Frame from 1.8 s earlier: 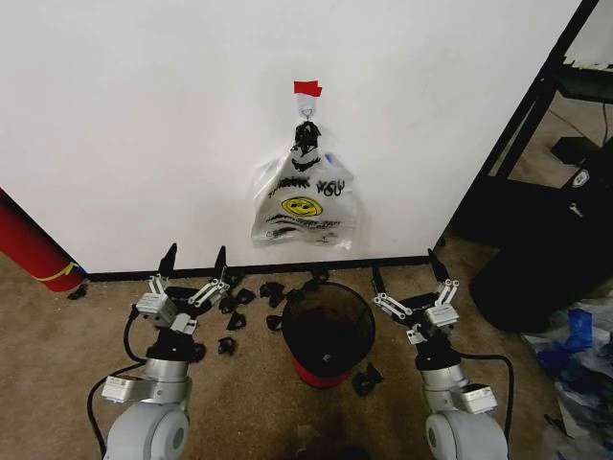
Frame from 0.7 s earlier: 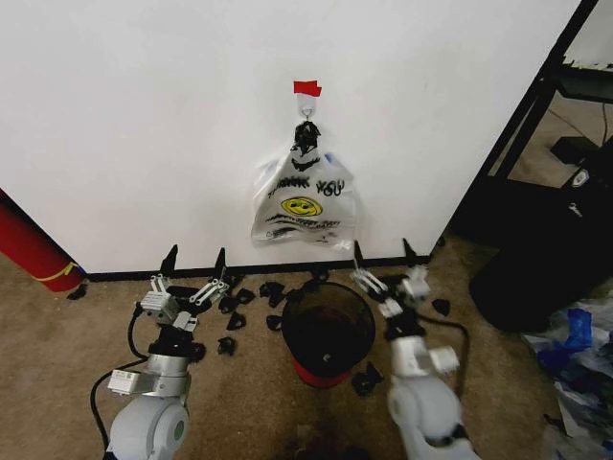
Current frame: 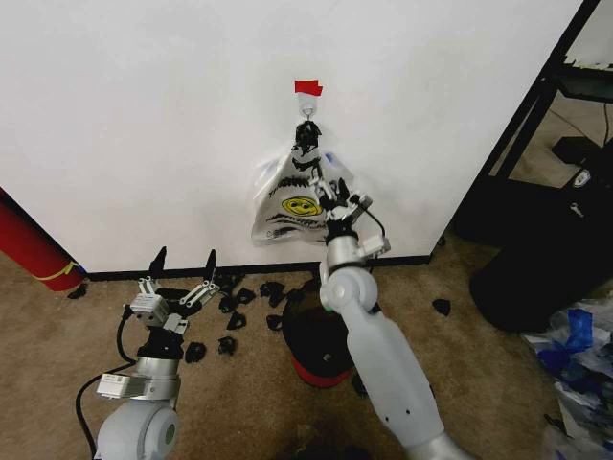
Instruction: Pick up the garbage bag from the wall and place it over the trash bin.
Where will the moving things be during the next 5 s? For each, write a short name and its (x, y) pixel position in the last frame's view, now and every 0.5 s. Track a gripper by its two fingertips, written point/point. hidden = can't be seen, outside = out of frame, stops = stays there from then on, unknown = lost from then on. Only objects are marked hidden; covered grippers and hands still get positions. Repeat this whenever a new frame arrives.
translucent plastic garbage bag with blue handles: (305, 196) (305, 196) (305, 196) (305, 196) (305, 196) (313, 202) (324, 211) (336, 223) (333, 224) (329, 226) (324, 226)
robot's left gripper: (165, 249)/(210, 252) (171, 251)/(216, 254) (179, 253)/(224, 257) (182, 253)/(227, 257) (180, 251)/(225, 255) (164, 248)/(210, 250) (165, 248)/(211, 250) (170, 252)/(217, 254) (167, 251)/(214, 253) (169, 250)/(216, 252) (193, 236)/(239, 243)
robot's right gripper: (338, 175)/(318, 159) (319, 173)/(306, 162) (316, 169)/(301, 158) (310, 167)/(307, 164) (306, 171)/(306, 171) (298, 225)/(298, 225) (331, 259)/(331, 259) (349, 288)/(349, 288) (358, 311)/(358, 311) (362, 327)/(362, 327) (338, 274)/(338, 274)

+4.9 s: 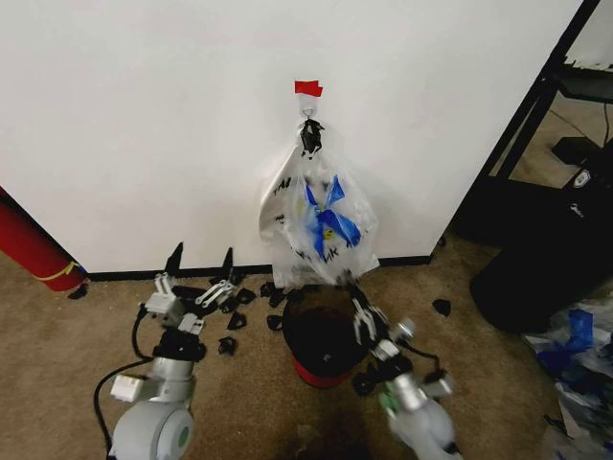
translucent plastic garbage bag with blue handles: (326, 227) (315, 223) (310, 222) (309, 224) (305, 225) (297, 224) (306, 227) (315, 229) stops
robot's left gripper: (178, 248)/(223, 252) (252, 214)/(290, 242) (285, 225)/(301, 266) (286, 219)/(292, 257) (266, 211)/(275, 246) (248, 201)/(269, 235) (250, 214)/(274, 238) (263, 224)/(270, 232) (276, 236)/(289, 250) (269, 227)/(288, 252) (275, 230)/(283, 240)
robot's right gripper: (358, 299)/(357, 299) (319, 290)/(319, 290) (304, 296)/(304, 296) (296, 299)/(296, 299) stops

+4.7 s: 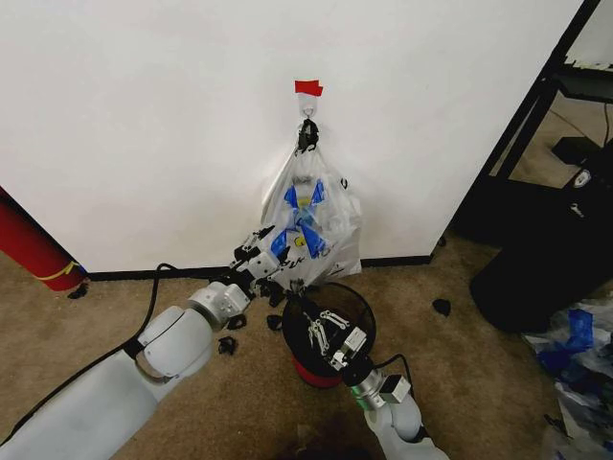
translucent plastic garbage bag with blue handles: (312, 227) (314, 227) (317, 226) (318, 227) (305, 223) (299, 221) (301, 221) (304, 220) (313, 223) (311, 243) (310, 263)
robot's left gripper: (271, 228)/(286, 246) (279, 230)/(280, 231) (293, 218)/(293, 218) (300, 216)/(300, 216) (301, 218)/(301, 218) (308, 219)/(308, 219) (309, 216)/(309, 216) (304, 215)/(304, 215) (300, 216)/(301, 216) (255, 241)/(256, 241) (225, 257)/(225, 257)
robot's right gripper: (299, 299)/(299, 299) (305, 297)/(305, 297) (327, 294)/(327, 294) (342, 304)/(338, 309) (374, 253)/(349, 266) (367, 217)/(337, 240) (337, 204)/(314, 233) (323, 217)/(313, 231) (338, 227)/(338, 227) (371, 254)/(371, 254) (386, 297)/(386, 297)

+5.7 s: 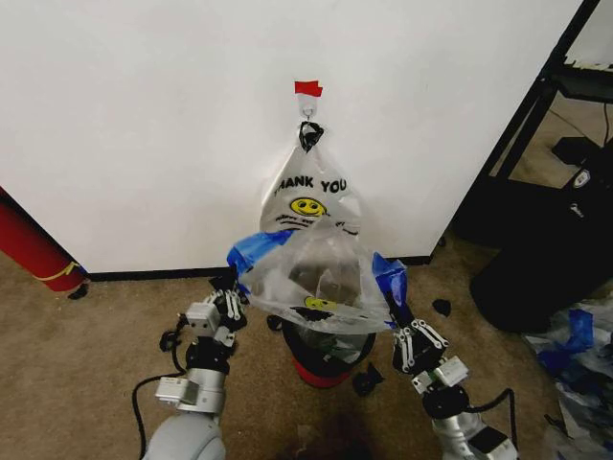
translucent plastic garbage bag with blue handles: (319, 285) (322, 287) (328, 296) (336, 287) (342, 289) (321, 320) (324, 336) (325, 341) (326, 344) (327, 347) (333, 351)
robot's left gripper: (234, 270)/(234, 270) (246, 296)/(246, 296) (250, 299)/(251, 299) (249, 297)/(249, 297) (250, 295)/(251, 295) (247, 317)/(247, 317) (260, 334)/(261, 334) (260, 339)/(260, 339) (260, 340)/(260, 340) (260, 354)/(261, 354) (268, 348)/(278, 361)
robot's right gripper: (389, 297)/(389, 297) (389, 297)/(389, 298) (399, 299)/(399, 299) (422, 292)/(421, 292) (429, 285)/(428, 285) (383, 327)/(383, 327) (389, 371)/(389, 371) (384, 368)/(384, 368) (388, 357)/(388, 357) (389, 345)/(389, 345) (394, 358)/(392, 360)

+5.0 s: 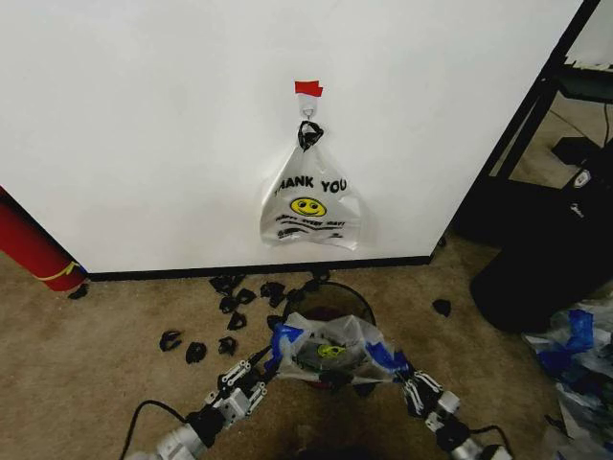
robot's left gripper: (268, 348)/(278, 361) (274, 329)/(295, 370) (258, 321)/(280, 357) (284, 348)/(303, 395) (283, 336)/(304, 382) (254, 306)/(282, 341) (237, 301)/(263, 329) (225, 273)/(254, 302) (254, 252)/(281, 284) (292, 256)/(314, 284) (302, 269)/(323, 293)
robot's right gripper: (394, 358)/(392, 360) (411, 355)/(399, 381) (406, 340)/(382, 372) (403, 349)/(385, 393) (421, 344)/(402, 389) (420, 337)/(401, 386) (419, 339)/(400, 388) (411, 330)/(391, 379) (428, 264)/(391, 294) (457, 250)/(413, 268) (513, 243)/(456, 245)

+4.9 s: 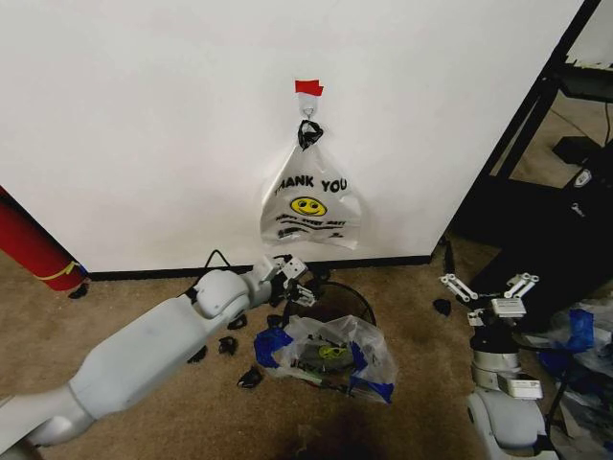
translucent plastic garbage bag with blue handles: (329, 357) (329, 356) (343, 348) (362, 340) (360, 334) (354, 343) (345, 334) (343, 332) (343, 332) (341, 332) (332, 321)
black mesh trash bin with red base: (328, 333) (328, 333) (331, 328) (332, 325) (320, 331) (317, 336) (312, 330) stops
robot's left gripper: (303, 263)/(323, 288) (311, 276)/(329, 297) (321, 284)/(328, 293) (295, 279)/(295, 279) (278, 296)/(278, 296) (280, 332)/(280, 332) (273, 319)/(274, 319) (263, 291)/(282, 287) (324, 290)/(362, 312) (306, 286)/(340, 308) (267, 283)/(301, 298)
robot's right gripper: (497, 242)/(443, 249) (513, 253)/(456, 254) (510, 262)/(453, 264) (507, 262)/(451, 265) (497, 263)/(442, 269) (498, 273)/(441, 281) (489, 267)/(434, 276) (482, 265)/(429, 274) (473, 270)/(426, 279) (453, 277)/(409, 287) (416, 286)/(382, 308)

